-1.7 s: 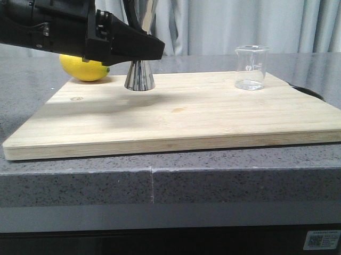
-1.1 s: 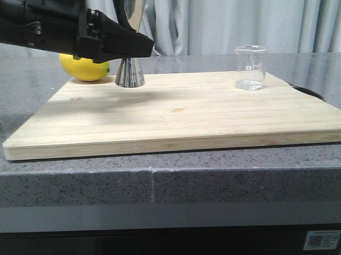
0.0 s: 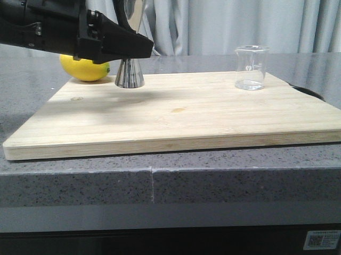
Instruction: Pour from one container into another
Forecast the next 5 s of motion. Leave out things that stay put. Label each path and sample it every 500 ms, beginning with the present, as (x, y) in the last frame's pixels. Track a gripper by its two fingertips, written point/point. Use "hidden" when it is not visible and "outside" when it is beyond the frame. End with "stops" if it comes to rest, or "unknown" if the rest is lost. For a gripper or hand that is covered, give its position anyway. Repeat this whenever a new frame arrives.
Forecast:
steel double-cone jigger: (129, 41) (131, 48) (132, 54) (133, 58) stops
robot's left gripper: (148, 47)/(150, 49) (152, 66)/(155, 68) (152, 65)/(155, 67) (152, 66)/(155, 67) (151, 66)/(155, 69) (149, 65)/(157, 71) (139, 72)/(147, 74) (138, 69)/(144, 71) (107, 56)/(111, 57) outside outside

